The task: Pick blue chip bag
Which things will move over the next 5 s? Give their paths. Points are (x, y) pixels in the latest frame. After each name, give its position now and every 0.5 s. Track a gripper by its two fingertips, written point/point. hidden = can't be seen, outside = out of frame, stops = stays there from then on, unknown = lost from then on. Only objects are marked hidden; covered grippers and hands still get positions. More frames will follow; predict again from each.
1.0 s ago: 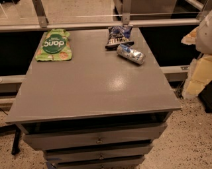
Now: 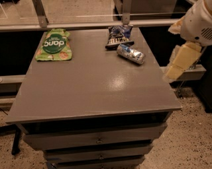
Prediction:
robot gripper: (169, 81)/(165, 78) (144, 62)/(141, 59) (121, 49)/(120, 46) (120, 45)/(120, 42) (118, 46)/(118, 42) (110, 49)/(110, 46) (106, 48)/(106, 44) (104, 46)/(106, 41) (106, 44)/(110, 38) (110, 41)/(113, 36) (113, 38)/(115, 34)

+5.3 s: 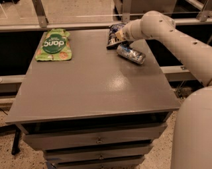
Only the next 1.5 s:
blue chip bag: (120, 36) (116, 32) (113, 28) (111, 25)
robot gripper: (116, 35)/(117, 33) (113, 31)/(114, 28) (110, 27)/(111, 24) (108, 24)/(109, 21)

